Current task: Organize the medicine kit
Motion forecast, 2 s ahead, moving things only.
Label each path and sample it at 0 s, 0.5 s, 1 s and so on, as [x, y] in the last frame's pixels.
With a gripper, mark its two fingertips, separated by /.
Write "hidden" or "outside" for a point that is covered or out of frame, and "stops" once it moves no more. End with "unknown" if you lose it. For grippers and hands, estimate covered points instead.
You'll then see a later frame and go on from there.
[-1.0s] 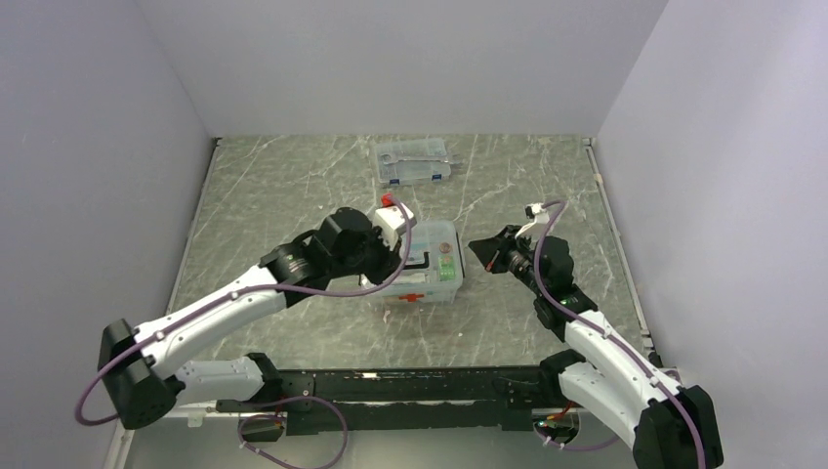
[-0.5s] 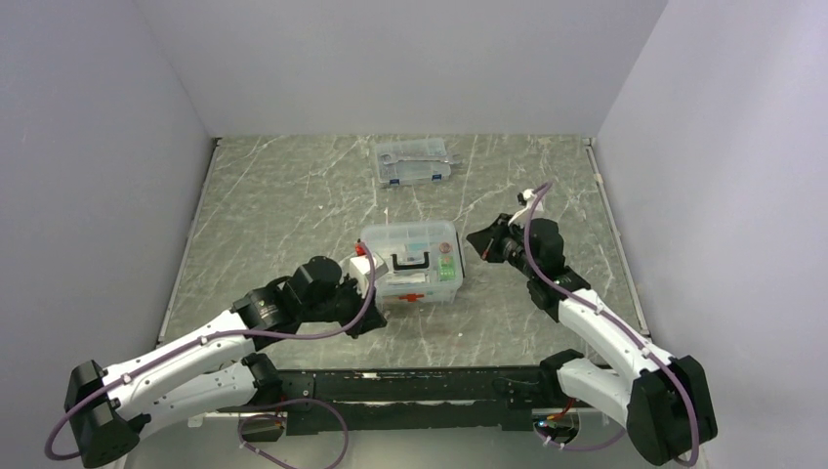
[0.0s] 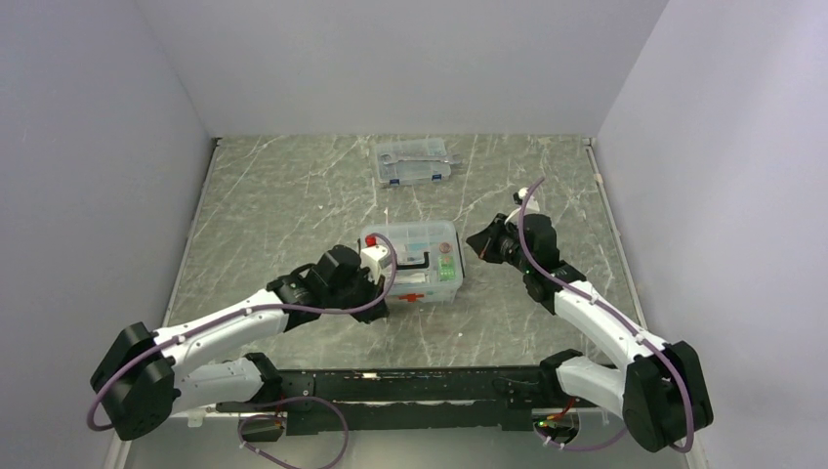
clear first aid box: [411, 262] [417, 246] [422, 235] stops
robot's left gripper: [388, 312]/[388, 312] [383, 279]/[383, 279] [389, 256]/[389, 256] [367, 237]/[379, 243] [319, 228]/[355, 245]
robot's right gripper: [469, 238]/[469, 239] [471, 237]/[471, 237] [477, 240]/[481, 241] [473, 235]/[505, 240] [490, 240]/[524, 249]

